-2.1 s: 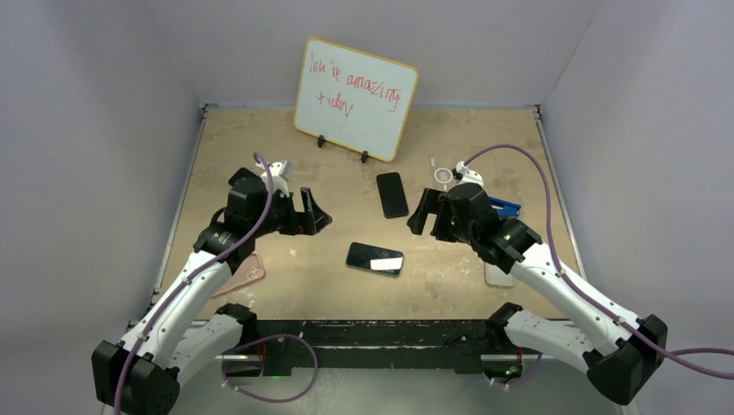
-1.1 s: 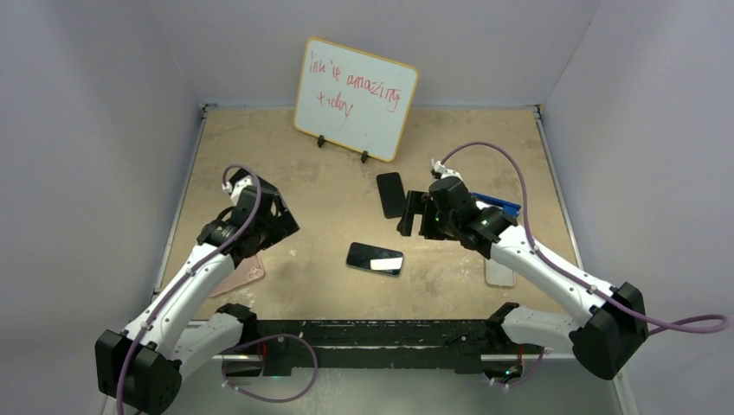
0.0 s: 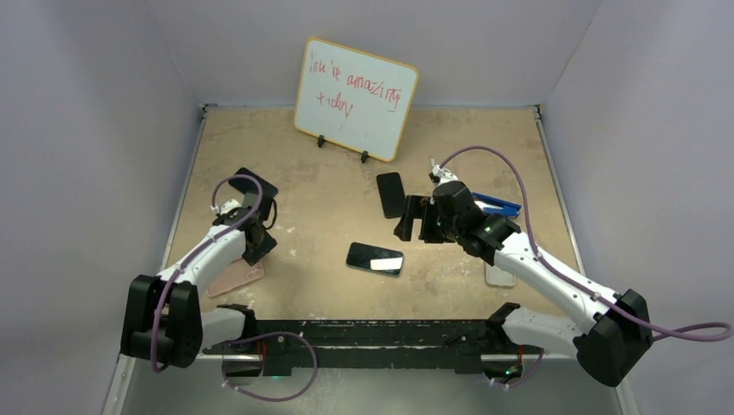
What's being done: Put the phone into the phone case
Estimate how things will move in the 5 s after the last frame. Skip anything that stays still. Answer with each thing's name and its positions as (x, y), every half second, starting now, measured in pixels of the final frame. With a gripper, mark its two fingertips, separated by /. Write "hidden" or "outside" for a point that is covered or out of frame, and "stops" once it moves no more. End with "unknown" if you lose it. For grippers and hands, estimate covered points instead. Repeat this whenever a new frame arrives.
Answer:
pink phone case: (235, 276) (235, 276) (240, 277) (242, 276) (254, 273) (285, 264) (296, 261) (297, 260) (297, 260) (303, 261) (322, 262)
robot's left gripper: (256, 258)/(265, 250) (258, 258)/(267, 251) (262, 247)/(272, 240) (259, 254)/(271, 246) (268, 256)/(269, 255) (314, 252)/(316, 252) (315, 255)/(333, 252) (266, 240)/(288, 230) (261, 255)/(279, 245) (275, 255)/(291, 246) (294, 253)/(306, 246)
robot's right gripper: (397, 230)/(426, 231) (397, 230)/(426, 231) (397, 232)/(427, 232) (395, 231)/(424, 232) (396, 235)/(425, 236) (391, 243)/(419, 235) (383, 257)/(402, 234) (383, 275)/(394, 247) (382, 275)/(391, 248) (383, 271)/(390, 248) (388, 266)/(399, 246)

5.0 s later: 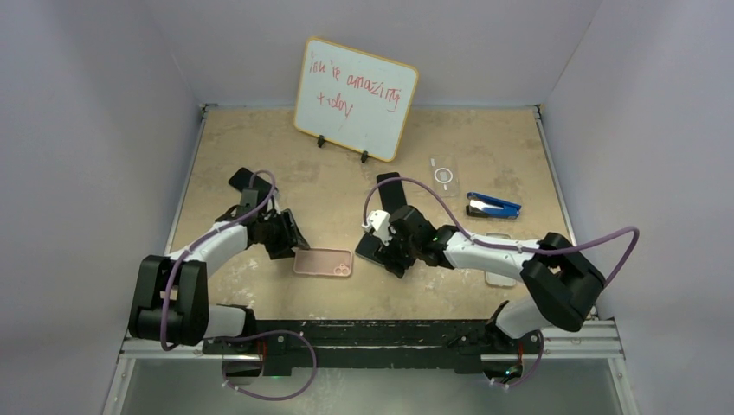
black smartphone: (383, 253) (390, 250) (390, 247) (389, 246) (389, 246) (389, 246) (390, 245) (390, 245) (391, 246) (400, 250) (404, 251)
pink phone case: (323, 263) (338, 265) (342, 266) (342, 266) (342, 266) (342, 266) (342, 266) (342, 266) (343, 266) (348, 267) (352, 268)
robot's left gripper: (296, 253)/(308, 246) (316, 252)/(328, 247) (310, 249)/(324, 244) (308, 253)/(322, 248) (309, 254)/(323, 250) (309, 255)/(323, 250) (308, 255)/(322, 250) (308, 256)/(322, 252) (313, 258)/(325, 254) (323, 262)/(333, 257) (321, 257)/(334, 252)
robot's right gripper: (389, 266)/(400, 246) (393, 260)/(408, 242) (390, 254)/(405, 236) (388, 256)/(402, 237) (385, 258)/(395, 241) (379, 261)/(393, 234) (381, 255)/(394, 230) (381, 256)/(391, 233) (383, 253)/(393, 234) (390, 255)/(402, 237) (395, 257)/(409, 238)

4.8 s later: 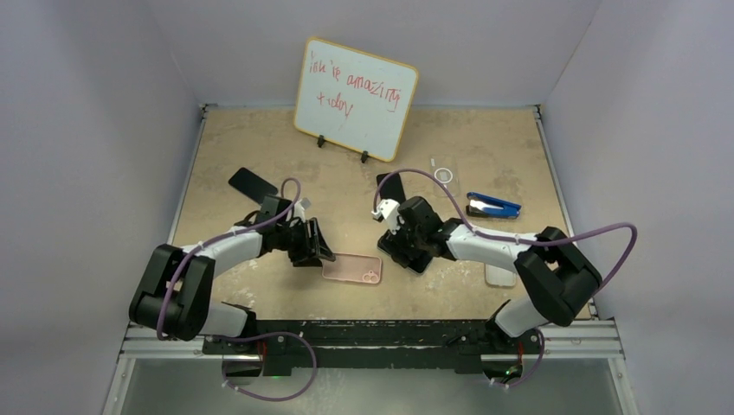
black smartphone: (405, 252) (401, 248) (372, 244) (355, 259) (351, 261) (350, 264) (351, 264) (354, 264) (357, 261) stops
robot's left gripper: (322, 262)/(334, 257) (314, 252)/(333, 245) (301, 234)/(318, 225) (304, 242)/(318, 234) (307, 249)/(319, 241) (309, 251)/(319, 244) (310, 254)/(319, 247) (320, 262)/(329, 255) (325, 264)/(334, 258) (321, 255)/(333, 248) (331, 252)/(340, 247)
robot's right gripper: (395, 256)/(408, 238) (390, 253)/(404, 235) (363, 255)/(372, 234) (346, 271)/(351, 249) (344, 273)/(347, 250) (344, 274)/(346, 251) (346, 275)/(348, 252) (348, 275)/(350, 251) (350, 271)/(356, 248) (353, 267)/(360, 245) (354, 265)/(363, 243)

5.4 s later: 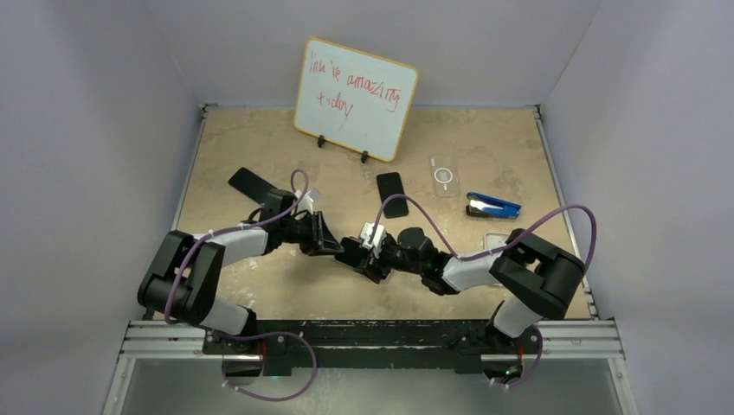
robot's left gripper: (340, 251)/(343, 249) (344, 244)/(346, 243) (345, 241)/(346, 241) (346, 237)/(348, 237) (346, 239)/(348, 239) (338, 244)/(349, 243) (332, 249)/(347, 247) (340, 257)/(350, 254) (345, 254)/(351, 253) (342, 258)/(350, 256) (340, 267)/(347, 265)
robot's right gripper: (355, 266)/(364, 244) (352, 266)/(366, 239) (374, 257)/(393, 254) (383, 266)/(395, 269) (385, 267)/(394, 270) (386, 267)/(397, 270) (380, 246)/(396, 246) (375, 251)/(388, 249) (373, 253)/(383, 253) (367, 260)/(375, 262) (367, 259)/(379, 261)

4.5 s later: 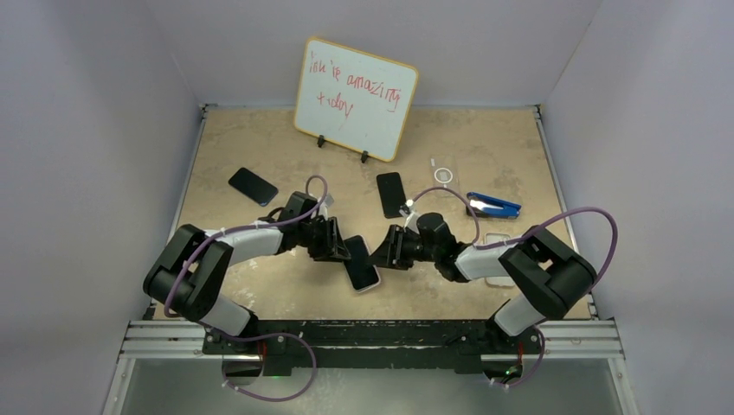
black smartphone: (360, 264) (359, 264) (358, 265) (357, 262) (357, 254) (360, 238) (360, 230) (359, 230) (363, 214) stops
pink phone case: (360, 265) (359, 265) (358, 266) (357, 262) (357, 254) (360, 238) (360, 230) (359, 230) (363, 214) stops
robot's left gripper: (342, 259)/(350, 256) (341, 267)/(347, 265) (345, 267)/(348, 266) (346, 267)/(347, 266) (337, 241)/(353, 236) (342, 222)/(353, 220) (351, 216)/(352, 215) (349, 215)/(350, 215) (348, 226)/(351, 222) (353, 230)/(354, 228) (353, 230)/(354, 229)
robot's right gripper: (366, 260)/(375, 263) (367, 259)/(378, 261) (357, 256)/(366, 258) (359, 258)/(361, 258) (360, 242)/(361, 242) (369, 225)/(369, 225) (366, 223)/(366, 223) (365, 224)/(366, 224) (372, 208)/(372, 208) stops

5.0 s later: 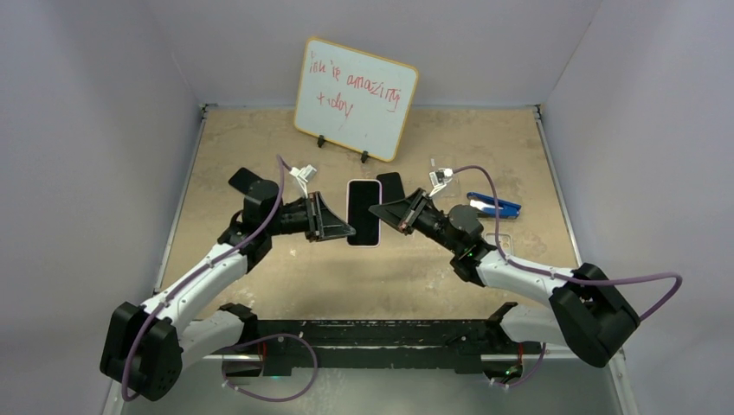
black smartphone: (364, 212) (362, 226) (364, 234) (362, 242) (362, 259) (360, 264) (358, 267) (355, 266) (357, 271) (355, 271) (349, 258)
pink phone case: (364, 212) (362, 226) (364, 234) (362, 242) (362, 259) (360, 264) (358, 267) (355, 266) (357, 271) (355, 271) (349, 258)
robot's left gripper: (352, 231)/(354, 230) (344, 221)/(352, 218) (347, 204)/(347, 204) (340, 210)/(346, 210) (342, 209)/(348, 214) (349, 222)/(353, 226) (350, 226)/(351, 227) (345, 226)/(353, 235) (347, 228)/(353, 235) (349, 231)/(349, 232) (322, 207)/(342, 214)
robot's right gripper: (372, 207)/(372, 207) (368, 219)/(369, 219) (369, 227)/(369, 227) (368, 231)/(368, 231) (366, 250)/(366, 250) (364, 253)/(364, 253) (360, 256)/(360, 256) (357, 256)/(357, 256) (359, 259)/(359, 259) (357, 260)/(357, 260) (352, 248)/(352, 248)

